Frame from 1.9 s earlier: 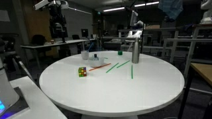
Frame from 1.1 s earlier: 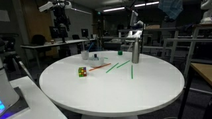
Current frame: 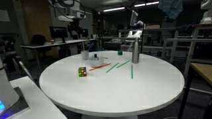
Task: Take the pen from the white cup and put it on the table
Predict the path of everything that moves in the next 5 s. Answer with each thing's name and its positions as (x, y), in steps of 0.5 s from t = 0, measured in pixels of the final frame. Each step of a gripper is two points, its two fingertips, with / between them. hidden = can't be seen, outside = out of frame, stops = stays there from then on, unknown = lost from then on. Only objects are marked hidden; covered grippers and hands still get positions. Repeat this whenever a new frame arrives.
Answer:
gripper: (79, 39)/(72, 37) (81, 42)/(73, 39) (84, 45)/(77, 42) (89, 47)/(82, 44) (91, 47)/(85, 44) (91, 49)/(86, 46) (91, 50)/(85, 46) (91, 50)/(85, 46) (90, 50)/(84, 46) stops

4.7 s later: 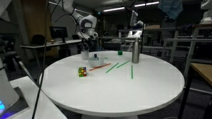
blue straw: (88, 50) (88, 50) (88, 50) (88, 50) (88, 50) (88, 50) (86, 50) (84, 50) stops
gripper: (89, 50)/(83, 47) (89, 51)/(84, 48) (89, 51)/(84, 48) (90, 51)/(85, 48) (91, 52)/(85, 48) (90, 52)/(85, 49) (89, 52)/(86, 50) (88, 51)/(87, 51) (88, 51)/(87, 50) (89, 47)/(88, 47) (88, 44)/(88, 43)

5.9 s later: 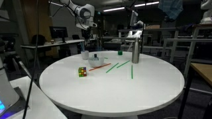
black and silver pen: (85, 46) (82, 47) (77, 49) (70, 50) (65, 51) (66, 52) (67, 53) (68, 54) (69, 56) (69, 58) (69, 59)
gripper: (87, 42)/(86, 42) (85, 43)/(85, 42) (81, 45)/(80, 45) (72, 47)/(72, 47) (69, 49)/(68, 48) (70, 51)/(69, 50) (71, 51)/(70, 51) (72, 52)/(71, 52) (73, 54)/(72, 54) (73, 57)/(72, 56) (73, 57)/(72, 57)

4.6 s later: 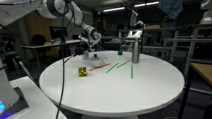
black and silver pen: (69, 59) (69, 59) (68, 61) (68, 61) (68, 61) (68, 62) (68, 65) (68, 66) stops
gripper: (73, 57)/(73, 56) (73, 58)/(72, 57) (73, 59)/(72, 59) (73, 59)/(72, 59) (73, 59)/(72, 59) (73, 60)/(72, 60) (73, 61)/(72, 60) (74, 61)/(71, 59) (77, 59)/(73, 56) (84, 51)/(78, 48) (91, 42)/(85, 42)

